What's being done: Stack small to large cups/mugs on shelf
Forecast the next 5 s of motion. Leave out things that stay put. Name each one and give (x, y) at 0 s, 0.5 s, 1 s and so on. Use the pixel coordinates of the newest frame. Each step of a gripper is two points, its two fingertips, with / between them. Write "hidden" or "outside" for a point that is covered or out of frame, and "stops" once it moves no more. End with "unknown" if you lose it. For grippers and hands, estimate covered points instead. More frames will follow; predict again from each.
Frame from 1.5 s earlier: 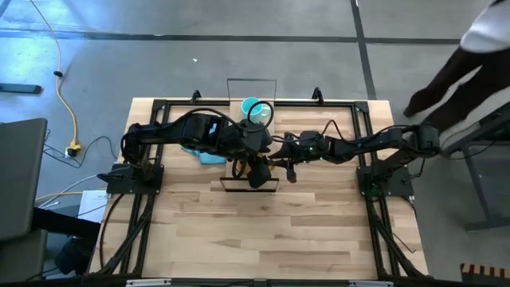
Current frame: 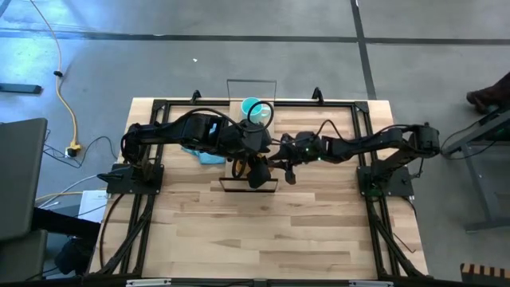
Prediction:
mustard yellow mug: (250, 165) (250, 165) (250, 165) (249, 165) (249, 165) (249, 165) (247, 165) (246, 165) (248, 167) (252, 189) (246, 244)
robot's left gripper: (270, 152)/(274, 163) (270, 152)/(274, 163) (270, 152)/(274, 163) (270, 152)/(274, 163) (270, 152)/(274, 163) (270, 152)/(274, 163) (270, 153)/(274, 164) (268, 154)/(272, 164) (268, 154)/(272, 164) (269, 153)/(273, 164) (261, 144)/(266, 154)

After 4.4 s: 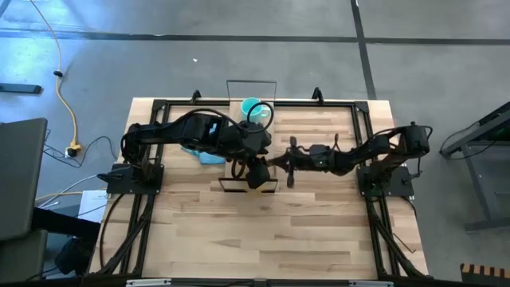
mustard yellow mug: (255, 176) (242, 241) (259, 257) stops
robot's left gripper: (268, 154)/(272, 164) (267, 149)/(271, 159) (253, 160)/(257, 169) (263, 160)/(266, 170) (262, 165)/(266, 175) (260, 188)/(263, 198) (234, 212)/(236, 224) (236, 227)/(240, 239) (237, 226)/(242, 237) (227, 217)/(233, 228) (215, 224)/(220, 236)
robot's right gripper: (268, 161)/(268, 161) (269, 161)/(269, 161) (277, 149)/(277, 148) (284, 162)/(284, 159) (296, 173)/(296, 170) (309, 196)/(308, 193) (312, 215)/(310, 212) (318, 247)/(315, 244) (303, 257)/(300, 253) (286, 255)/(285, 250) (273, 265)/(272, 260)

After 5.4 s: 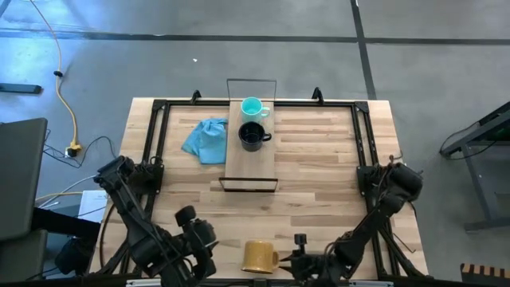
mustard yellow mug: (260, 257) (260, 257) (260, 257) (259, 257) (259, 257) (256, 255) (253, 254) (251, 248) (252, 236) (259, 233) (265, 231)
robot's right gripper: (280, 267)/(279, 263) (280, 273)/(279, 268) (274, 270)/(274, 266) (275, 272)/(274, 267) (271, 272)/(271, 267) (267, 269)/(267, 269) (262, 272)/(262, 272) (260, 268)/(260, 268) (261, 254)/(261, 254) (270, 246)/(270, 246) (277, 246)/(277, 246)

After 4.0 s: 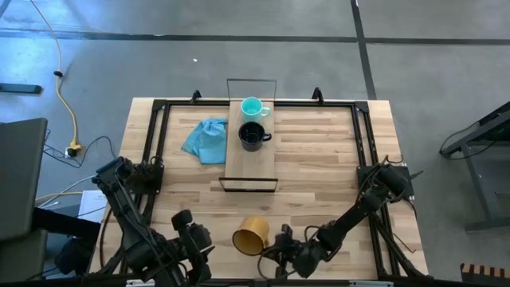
mustard yellow mug: (252, 236) (259, 233) (265, 231) (271, 229) (272, 228) (273, 228) (275, 225) stops
robot's left gripper: (210, 234)/(214, 246) (211, 233)/(215, 245) (212, 231)/(216, 243) (214, 229)/(219, 241) (214, 229)/(219, 241) (214, 229)/(219, 241) (213, 228)/(218, 240) (213, 228)/(218, 240) (214, 228)/(219, 240) stops
robot's right gripper: (261, 254)/(261, 254) (270, 246)/(270, 246) (277, 246)/(277, 246) (280, 248)/(280, 248) (280, 247)/(280, 247) (280, 247)/(280, 246) (280, 246)/(281, 244) (285, 250)/(285, 247) (297, 228)/(298, 225) (297, 215)/(299, 211) (290, 213)/(292, 207)

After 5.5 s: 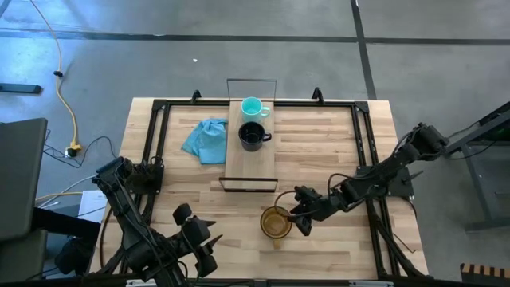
mustard yellow mug: (276, 224) (277, 226) (288, 231) (297, 218) (308, 203) (318, 175) (311, 148) (291, 141) (282, 146) (274, 151) (268, 159)
robot's left gripper: (216, 223)/(222, 235) (216, 223)/(222, 235) (216, 223)/(222, 234) (216, 222)/(222, 234) (216, 223)/(223, 234) (221, 215)/(228, 225) (230, 194)/(238, 204) (222, 164)/(231, 174) (221, 158)/(231, 168) stops
robot's right gripper: (287, 220)/(289, 214) (287, 225)/(290, 220) (291, 222)/(291, 221) (300, 203)/(300, 203) (305, 192)/(305, 192) (320, 165)/(320, 165) (310, 134)/(310, 134) (287, 130)/(287, 130) (279, 136)/(279, 136) (271, 139)/(271, 139) (264, 147)/(264, 147)

